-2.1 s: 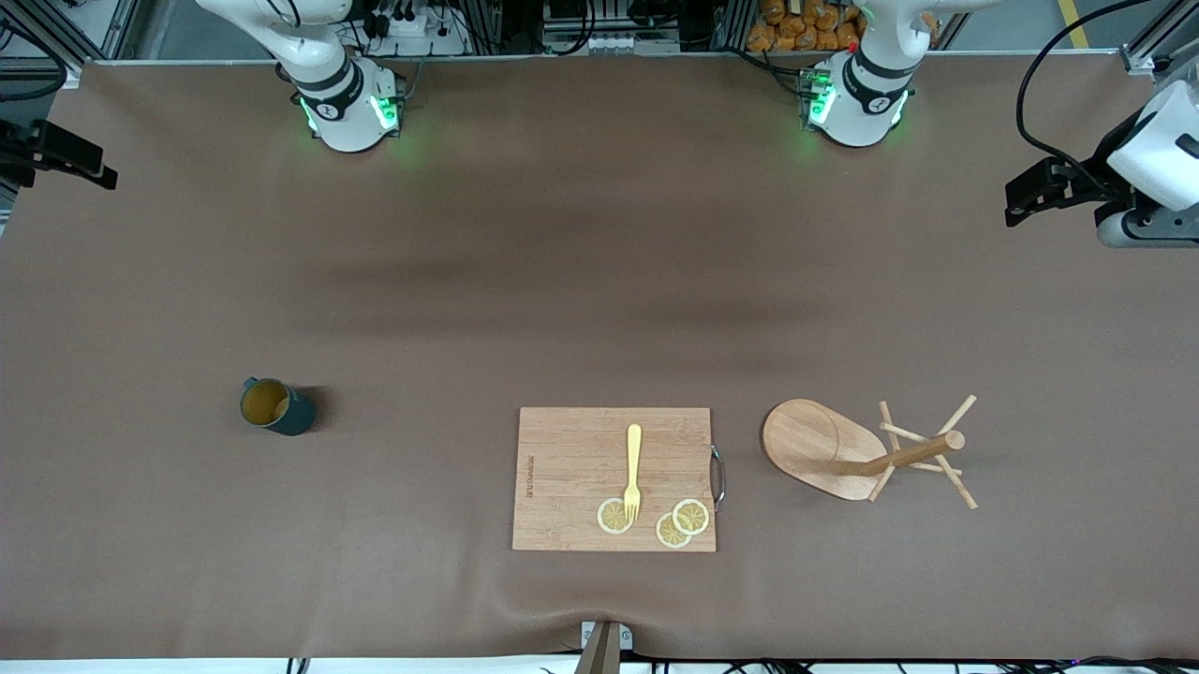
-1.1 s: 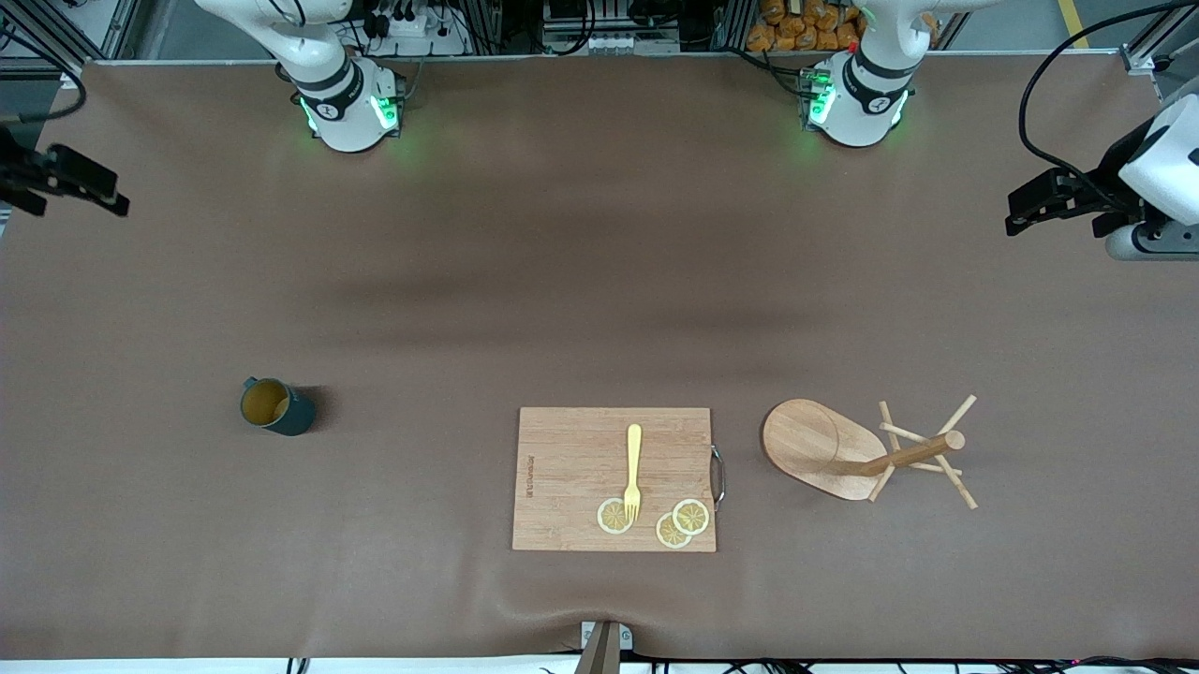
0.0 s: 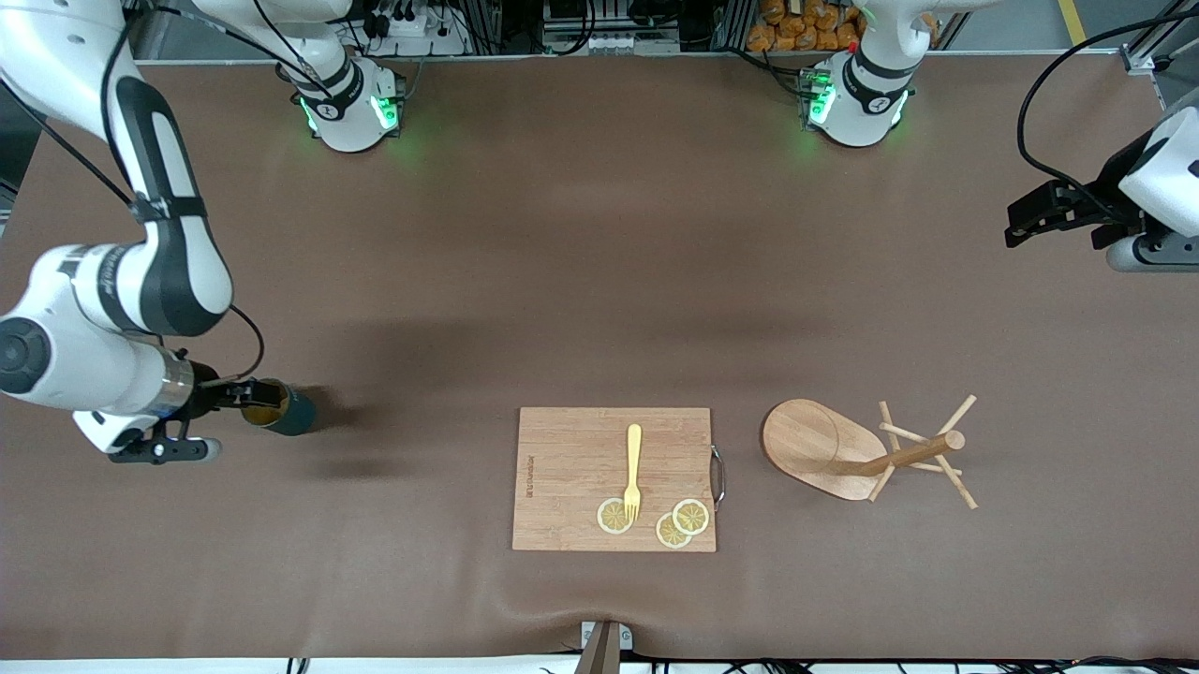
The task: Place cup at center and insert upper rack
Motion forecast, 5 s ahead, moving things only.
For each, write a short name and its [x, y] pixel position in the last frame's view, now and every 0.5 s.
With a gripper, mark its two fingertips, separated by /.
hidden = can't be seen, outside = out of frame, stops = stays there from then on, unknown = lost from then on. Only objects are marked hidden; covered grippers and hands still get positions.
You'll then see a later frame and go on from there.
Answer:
dark teal cup: [277, 406] [279, 406] [285, 406] [295, 407] [310, 410] [396, 384] hidden hidden hidden hidden hidden
robot's left gripper: [1010, 241]/[1090, 242] [1007, 245]/[1086, 246] [1007, 245]/[1086, 246] [1006, 245]/[1085, 246] [1016, 247]/[1095, 246] [1015, 247]/[1094, 246] [1016, 247]/[1095, 246] [1012, 247]/[1090, 246] [1015, 260]/[1092, 259] [1016, 265]/[1092, 262] [985, 250]/[1062, 244]
robot's right gripper: [217, 403]/[272, 401] [255, 418]/[307, 415] [272, 406]/[319, 406] [302, 397]/[310, 397] [317, 402]/[320, 402] [401, 374]/[404, 374] [532, 299]/[535, 298] [585, 251]/[587, 250] [595, 278]/[597, 277] [595, 284]/[607, 280] [591, 288]/[632, 275]

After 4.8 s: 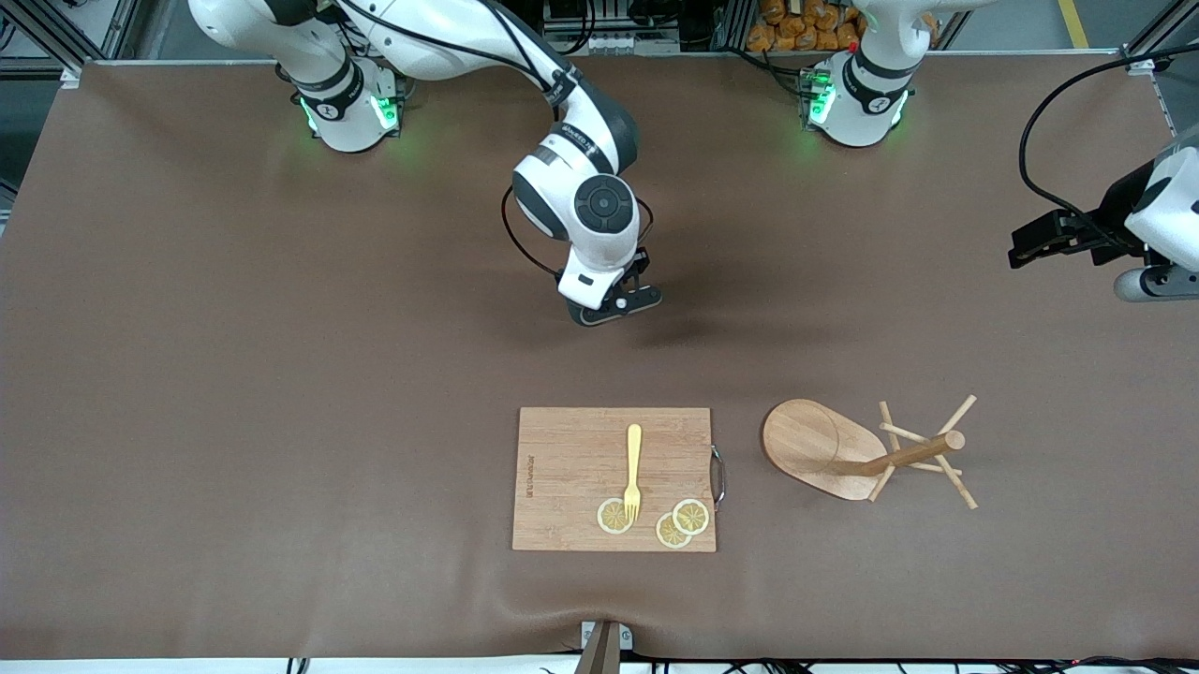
robot's left gripper: [1014, 262]/[1090, 258] [906, 232]/[981, 219] [745, 197]/[811, 172] [604, 204]/[659, 172] [541, 217]/[589, 185] [529, 240]/[570, 209] [529, 261]/[566, 232] [536, 275]/[566, 251] [535, 285]/[563, 263] [546, 294]/[570, 271] [554, 302]/[574, 280]
robot's right gripper: [590, 288]/[621, 278] [545, 287]/[594, 277] [300, 294]/[367, 282] [97, 295]/[176, 288] [33, 298]/[115, 287] [31, 294]/[112, 283] [34, 239]/[113, 235] [19, 224]/[100, 221] stops

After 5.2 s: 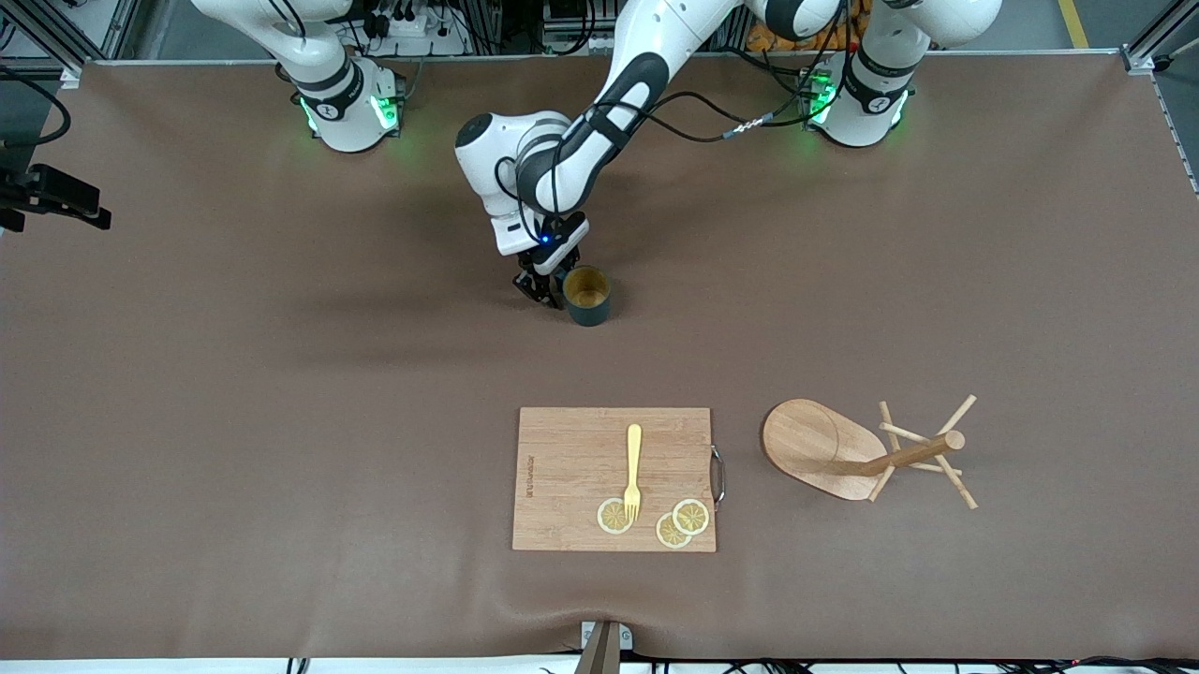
dark teal cup: [585, 296] [585, 296] [581, 296] [578, 296] [580, 297] [612, 308] [644, 318] [710, 353] [788, 392] [849, 413] [837, 420]
robot's left gripper: [553, 303]/[572, 282] [555, 300]/[568, 285] [556, 301]/[569, 286] [559, 298]/[565, 290] [543, 294]/[550, 287] [527, 294]/[533, 285] [549, 296]/[555, 284] [657, 346]/[660, 331] [741, 370]/[743, 354] [813, 388]/[815, 373] [809, 400]/[810, 385]
robot's right gripper: [25, 223]/[106, 221] [25, 224]/[106, 221] [27, 224]/[107, 221] [28, 224]/[108, 221] [28, 224]/[109, 221] [29, 224]/[109, 221] [31, 224]/[112, 221] [61, 226]/[138, 227] [78, 227]/[154, 228] [63, 245]/[141, 245] [51, 247]/[130, 249]

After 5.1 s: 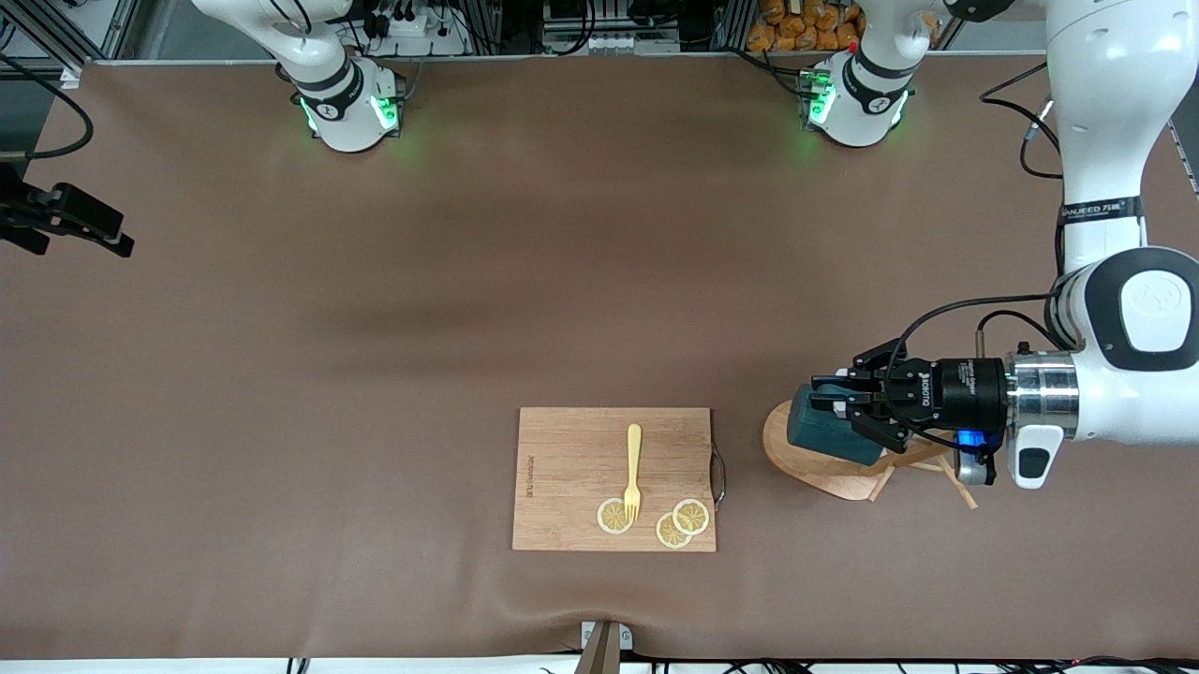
dark teal cup: [836, 421] [855, 426] [851, 427] [861, 429] [867, 432] [870, 435] [874, 438] [876, 440] [874, 441] [880, 434] [883, 431]
robot's left gripper: [810, 400]/[811, 385] [839, 404]/[839, 389] [834, 405]/[835, 390] [845, 406]/[845, 391] [853, 410]/[853, 396] [866, 414]/[865, 400] [867, 417]/[866, 404] [871, 420]/[870, 406] [869, 421]/[867, 407] [876, 431]/[871, 404] [907, 455]/[893, 394]
robot's right gripper: [48, 247]/[127, 249] [22, 246]/[99, 252] stops

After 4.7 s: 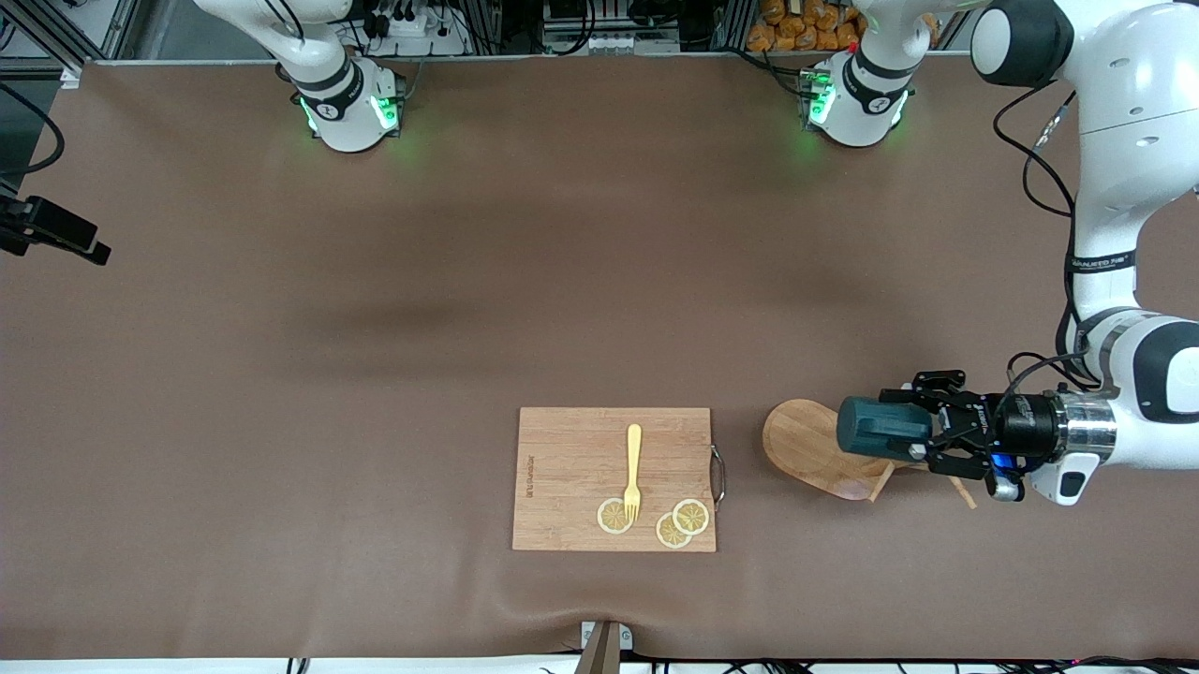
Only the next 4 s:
robot's left gripper: [889, 442]/[881, 398] [909, 456]/[895, 394] [924, 456]/[907, 390] [977, 428]/[953, 360] [1005, 384]/[982, 322] [1027, 315]/[1020, 263] [993, 280]/[1025, 245] [1002, 263]/[1059, 238] [1002, 250]/[1074, 237]

